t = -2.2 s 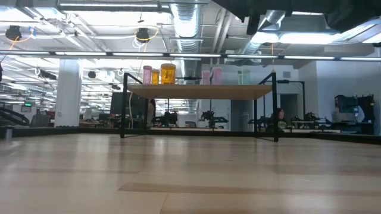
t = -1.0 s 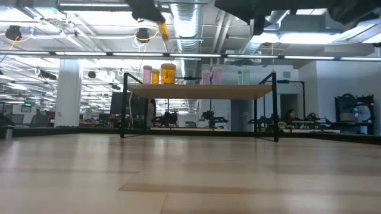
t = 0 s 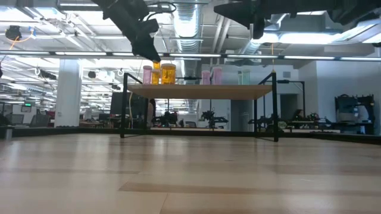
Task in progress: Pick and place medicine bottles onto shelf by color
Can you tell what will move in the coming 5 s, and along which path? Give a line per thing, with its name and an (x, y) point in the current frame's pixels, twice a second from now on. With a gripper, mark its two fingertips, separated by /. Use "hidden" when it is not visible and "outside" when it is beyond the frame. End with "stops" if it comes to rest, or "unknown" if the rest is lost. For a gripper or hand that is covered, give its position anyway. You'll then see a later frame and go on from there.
small amber pill bottle: (157, 68) (156, 72) (156, 76) (156, 78) (158, 79) stops
robot's left gripper: (158, 63)/(159, 61) (156, 67)/(157, 66) (154, 74)/(155, 74) (155, 76)/(156, 75) (155, 76)/(156, 75) (157, 73)/(159, 72) (149, 45)/(151, 42) (139, 15)/(138, 9) (142, 10)/(141, 3) (149, 15)/(147, 8) (150, 16)/(147, 9)
robot's right gripper: outside/(214, 10) outside/(214, 11) outside/(214, 12) outside/(214, 13) outside/(214, 13) outside/(214, 13) outside/(214, 12) outside outside outside/(263, 5) (278, 10)/(270, 24)

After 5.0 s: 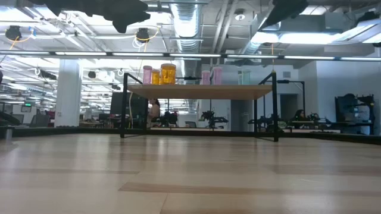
robot's left gripper: (150, 16)/(147, 9) (151, 10)/(148, 2) (150, 6)/outside (138, 6)/outside (132, 1)/outside outside (130, 1)/outside (130, 2)/outside stops
robot's right gripper: (278, 10)/(270, 24) (321, 14)/(306, 33) (350, 8)/(327, 31) outside/(376, 32) outside/(367, 55) outside/(378, 96) outside/(379, 95) outside outside/(380, 104) outside outside

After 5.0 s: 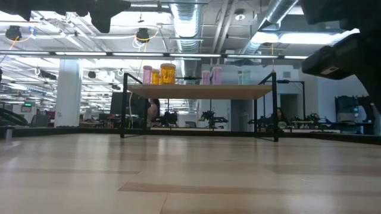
green pill bottle: hidden hidden (274, 54) (235, 41) (218, 45) (223, 61) (227, 77) stops
robot's left gripper: (130, 4)/outside (130, 4)/outside (130, 4)/outside (130, 5)/outside (130, 5)/outside (131, 7)/outside (130, 10)/outside stops
robot's right gripper: outside outside/(360, 95) (281, 39)/(268, 50) (237, 17)/(232, 26) (218, 37)/(220, 41) (221, 53)/(223, 56) (224, 72)/(226, 75) (224, 73)/(227, 75) (225, 72)/(228, 75) (226, 63)/(229, 66) (228, 29)/(231, 33)

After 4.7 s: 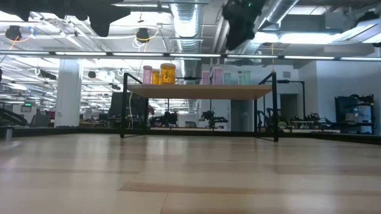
robot's left gripper: (130, 11)/outside (129, 13)/(123, 2) (123, 29)/(117, 17) outside outside outside (106, 32)/(97, 18) (79, 58)/(77, 44) outside outside outside
robot's right gripper: (226, 48)/(230, 52) (230, 11)/(232, 17) outside outside outside outside outside/(201, 1) (210, 21)/(206, 24) (220, 11)/(213, 16) (220, 3)/(213, 9) (216, 8)/(209, 13)

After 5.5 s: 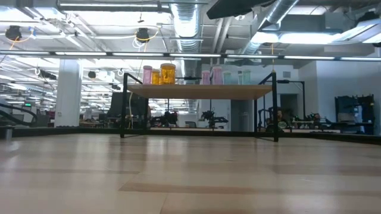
large amber pill bottle: hidden hidden (90, 92) (131, 118) (145, 125) (146, 125) (146, 125) (147, 125) (147, 125) (158, 112) (171, 95)
robot's left gripper: outside outside (97, 89)/(95, 83) (133, 118)/(133, 114) (146, 117)/(146, 110) (152, 106)/(153, 103) (146, 94)/(147, 89) (147, 106)/(150, 100) (148, 119)/(151, 118) (154, 116)/(157, 114) (169, 97)/(173, 93)
robot's right gripper: (217, 12)/(211, 17) (218, 9)/(211, 14) (219, 22)/(214, 26) (233, 29)/(229, 35) (229, 37)/(225, 43) (226, 34)/(223, 41) (227, 29)/(223, 36) (225, 25)/(221, 32) (225, 24)/(221, 32) (225, 24)/(221, 32) (227, 29)/(223, 36)

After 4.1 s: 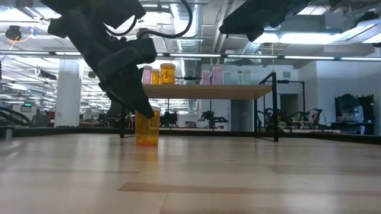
large amber pill bottle: (147, 125) (160, 109) (174, 92) (190, 54) (189, 50) (189, 59) (191, 64) (192, 70) (191, 73) stops
large amber pill bottle: (168, 74) hidden hidden (168, 74) (168, 74) (168, 74) (168, 74) (164, 74) (160, 74) stops
robot's left gripper: (149, 119)/(152, 117) (156, 113)/(159, 111) (174, 87)/(179, 83) (188, 50)/(196, 46) (188, 46)/(194, 41) (186, 56)/(193, 51) (192, 57)/(198, 53) (190, 69)/(195, 66) (189, 71)/(195, 68) (190, 70)/(197, 66) (190, 67)/(198, 64)
robot's right gripper: (225, 24)/(221, 32) (225, 25)/(221, 32) (228, 31)/(224, 38) (241, 7)/(235, 16) (239, 6)/(233, 15) (238, 6)/(232, 15) (237, 7)/(231, 16) stops

